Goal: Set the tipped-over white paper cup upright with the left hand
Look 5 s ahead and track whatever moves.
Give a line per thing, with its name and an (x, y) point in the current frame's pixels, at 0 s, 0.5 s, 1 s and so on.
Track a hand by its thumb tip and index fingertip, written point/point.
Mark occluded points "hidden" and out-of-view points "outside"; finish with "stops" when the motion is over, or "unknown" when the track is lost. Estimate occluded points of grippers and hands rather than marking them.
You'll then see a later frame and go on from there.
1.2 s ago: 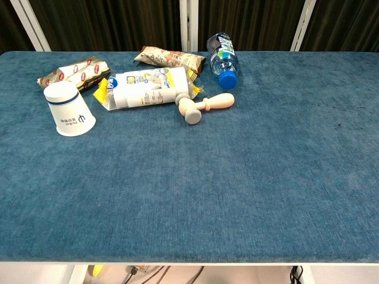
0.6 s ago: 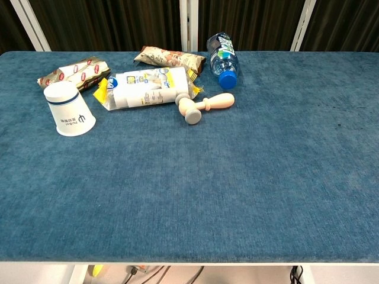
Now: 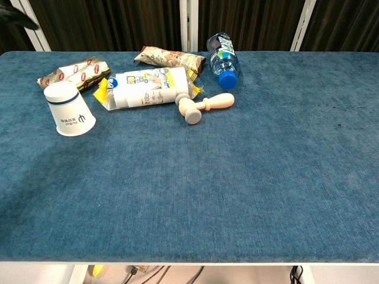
white paper cup with blue stripe: (69, 109) (69, 109) (69, 109) (70, 109) (76, 105) (104, 96) (100, 122) (97, 134) (100, 137) (105, 131) (111, 121)
left robot hand: (0, 86)/(37, 28) (59, 112)/(108, 54) (65, 124)/(107, 82) (58, 120)/(87, 94) (65, 117)/(87, 93) (95, 112)/(113, 83) (94, 139)/(109, 105) (89, 151)/(109, 115) (86, 152)/(111, 111) (80, 145)/(113, 95) (84, 144)/(127, 89)

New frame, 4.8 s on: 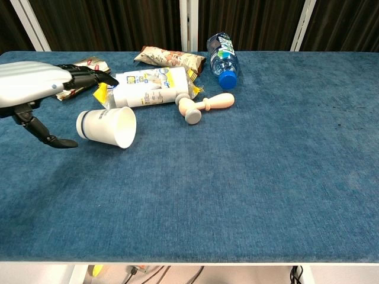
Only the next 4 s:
white paper cup with blue stripe: (108, 127) (113, 116) (113, 118) (113, 115) (117, 97) (85, 76) (51, 99) (57, 117) (56, 116)
left robot hand: (77, 144)/(118, 84) (96, 142)/(140, 93) (114, 134)/(151, 89) (115, 132)/(143, 97) (121, 107)/(136, 75) (85, 72)/(88, 46) (53, 101)/(50, 71) (59, 120)/(57, 90) (57, 120)/(57, 77)

